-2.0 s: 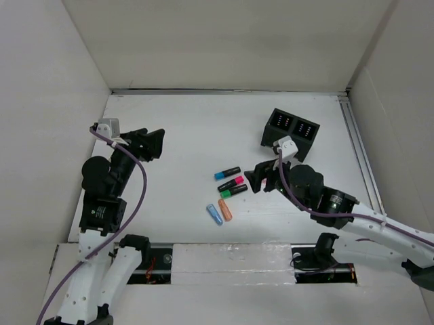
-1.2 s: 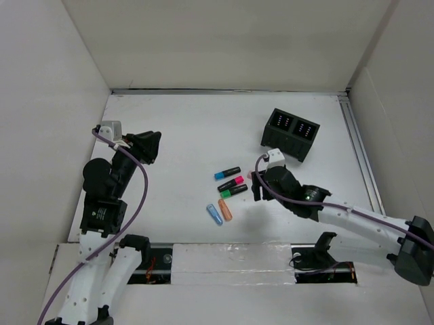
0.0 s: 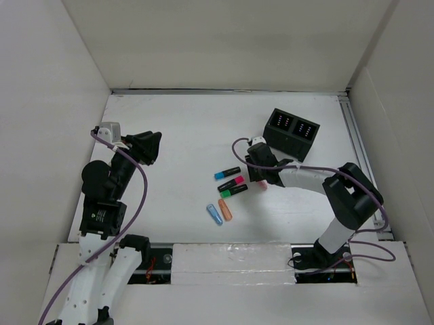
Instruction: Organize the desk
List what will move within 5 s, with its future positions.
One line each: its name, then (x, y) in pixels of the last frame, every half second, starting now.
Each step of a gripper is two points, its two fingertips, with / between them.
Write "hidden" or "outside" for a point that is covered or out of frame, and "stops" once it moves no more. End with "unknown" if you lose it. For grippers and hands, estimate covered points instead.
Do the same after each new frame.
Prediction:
robot's right gripper: (251, 174)/(257, 173) (250, 171)/(251, 170) (250, 161)/(256, 160) (248, 178)/(259, 176) (249, 173)/(254, 173) (285, 107)/(290, 109) (296, 108)/(301, 110) (303, 112)/(308, 114) (303, 113)/(318, 120) (228, 168)/(233, 166) (219, 204)/(229, 197)

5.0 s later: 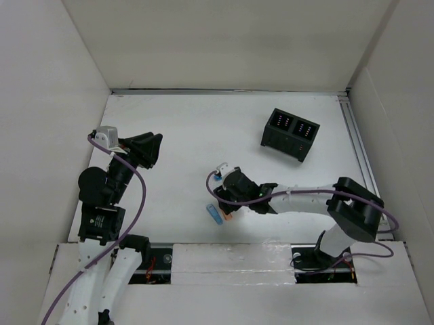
translucent orange correction tape: (224, 210) (226, 209) (253, 134) hidden hidden hidden hidden hidden hidden hidden hidden
translucent blue correction tape: (214, 215) (214, 215) (214, 215) (214, 215) (214, 215) (214, 215) (214, 215) (219, 205) (249, 146) hidden hidden
robot's right gripper: (220, 206)/(229, 199) (223, 207)/(226, 205) (251, 131)/(256, 131) (317, 109)/(321, 111) (305, 114)/(316, 120) (259, 132)/(259, 132) (211, 213)/(222, 202) (207, 209)/(210, 206) (221, 159)/(227, 157) (307, 112)/(312, 114) (306, 112)/(317, 118)

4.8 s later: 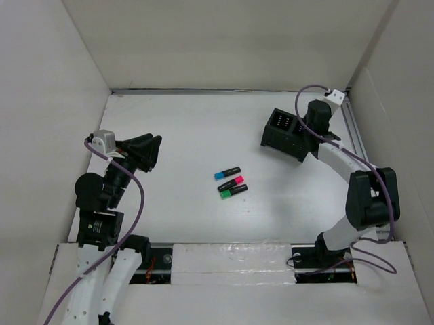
black highlighter with green cap: (234, 191) (234, 191) (234, 191) (234, 191) (234, 192) (235, 190) (235, 191) (247, 163) (267, 121) hidden hidden
robot's right gripper: (313, 113)/(318, 116) (291, 110)/(291, 110) (232, 193)/(246, 188) (229, 198)/(246, 193) (224, 188)/(239, 184) (231, 186)/(241, 183) (230, 184)/(240, 181) (238, 181)/(243, 179) (275, 97)/(280, 98) (287, 99)/(292, 100) (284, 106)/(284, 106)

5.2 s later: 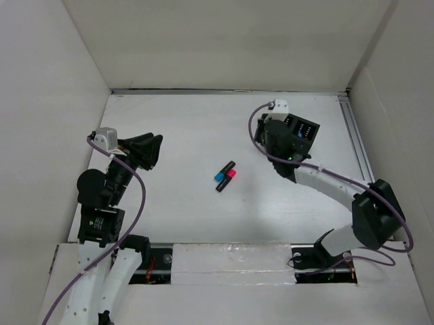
black highlighter with pink cap: (226, 181) (225, 180) (224, 178) (227, 175) (235, 169) (268, 125) hidden hidden hidden (276, 127) (276, 127)
robot's right gripper: (258, 123)/(258, 123) (226, 176)/(238, 171) (220, 177)/(232, 173) (222, 172)/(231, 170) (230, 172)/(235, 171) (262, 119)/(268, 120) (283, 106)/(289, 107) (282, 109)/(292, 110) (236, 124)/(249, 122) (211, 157)/(222, 152) (211, 161)/(219, 158)

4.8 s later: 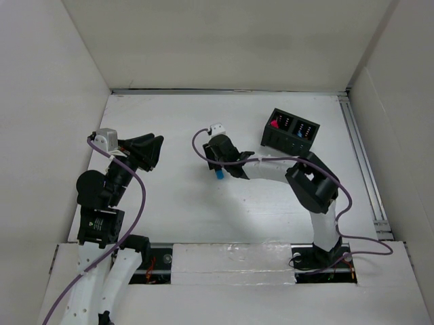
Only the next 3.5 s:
robot's left gripper: (153, 133)/(161, 135) (153, 133)/(161, 135) (151, 134)/(160, 136) (150, 134)/(160, 136) (150, 134)/(160, 136) (150, 133)/(162, 136) (150, 132)/(171, 137) (150, 132)/(172, 137)
robot's right gripper: (209, 159)/(219, 156) (212, 162)/(219, 160) (215, 165)/(220, 163) (269, 101)/(274, 102) (284, 109)/(289, 110) (277, 109)/(293, 113) (249, 123)/(249, 123) (235, 177)/(235, 177)

